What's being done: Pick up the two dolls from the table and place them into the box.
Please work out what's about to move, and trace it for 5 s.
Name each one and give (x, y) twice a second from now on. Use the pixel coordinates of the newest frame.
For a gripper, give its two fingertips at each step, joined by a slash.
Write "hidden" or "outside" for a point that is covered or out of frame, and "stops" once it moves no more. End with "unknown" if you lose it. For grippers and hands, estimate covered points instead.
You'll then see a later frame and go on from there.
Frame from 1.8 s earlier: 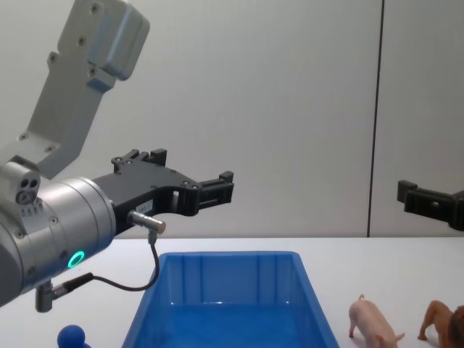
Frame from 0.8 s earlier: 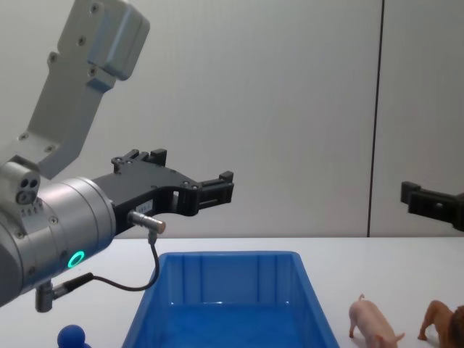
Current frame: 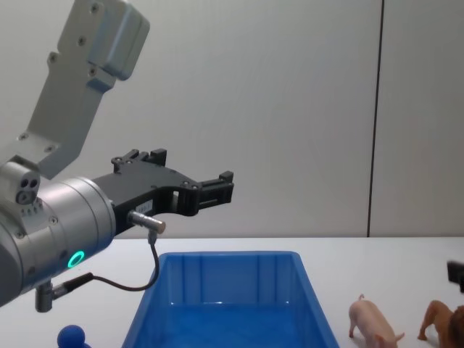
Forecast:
brown toy lion: (450, 328) (450, 328) (450, 328) (446, 326) (429, 274) (394, 235) (282, 285) (194, 327) (200, 332) stops
robot's right gripper: (450, 272)/outside (455, 318)/outside (451, 339)/outside (454, 340)/outside (447, 299)/outside (406, 215)/(424, 209) (330, 193)/(346, 186) (277, 222)/(311, 207) (307, 225)/(353, 206) (354, 256)/(401, 238) (366, 314)/(414, 294)

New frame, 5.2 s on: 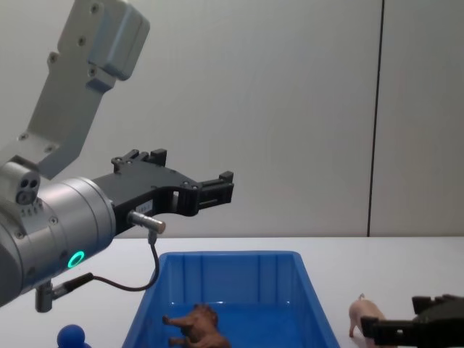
pink toy pig: (374, 326) (375, 323) (373, 315) (356, 274) (331, 214) (303, 239) (275, 286) (257, 315) stops
robot's left gripper: (163, 159)/(225, 182) (163, 159)/(225, 182) (163, 159)/(225, 182) (163, 159)/(225, 182) (163, 159)/(225, 182) (163, 159)/(225, 182) (163, 159)/(225, 182) (163, 159)/(225, 182) (156, 163)/(218, 187) (109, 196)/(171, 223) (55, 250)/(118, 277)
robot's right gripper: (363, 328)/(412, 308) (360, 339)/(399, 325) (368, 337)/(386, 331) (364, 294)/(383, 287) (330, 220)/(348, 213) (281, 217)/(308, 208) (277, 223)/(323, 207) (329, 234)/(374, 215) (354, 242)/(398, 221) (360, 244)/(405, 222) (362, 244)/(407, 222)

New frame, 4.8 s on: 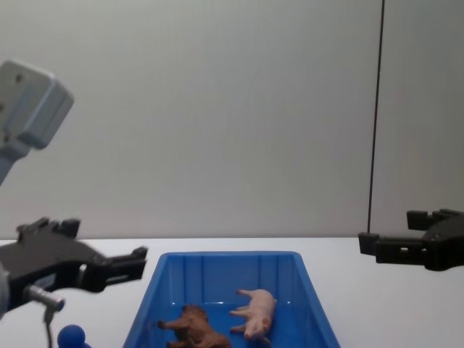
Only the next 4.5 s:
blue rubber duck: (73, 346) (73, 346) (73, 346) (73, 346) (75, 339) (84, 306) (93, 272) (116, 252) (190, 281) (265, 310)
robot's left gripper: (76, 229)/(139, 256) (33, 278)/(97, 304) (16, 316)/(80, 342) (26, 331)/outside (44, 334)/outside outside (74, 320)/(101, 332) (110, 232)/(132, 242) (174, 191)/(217, 211) (200, 172)/(256, 197)

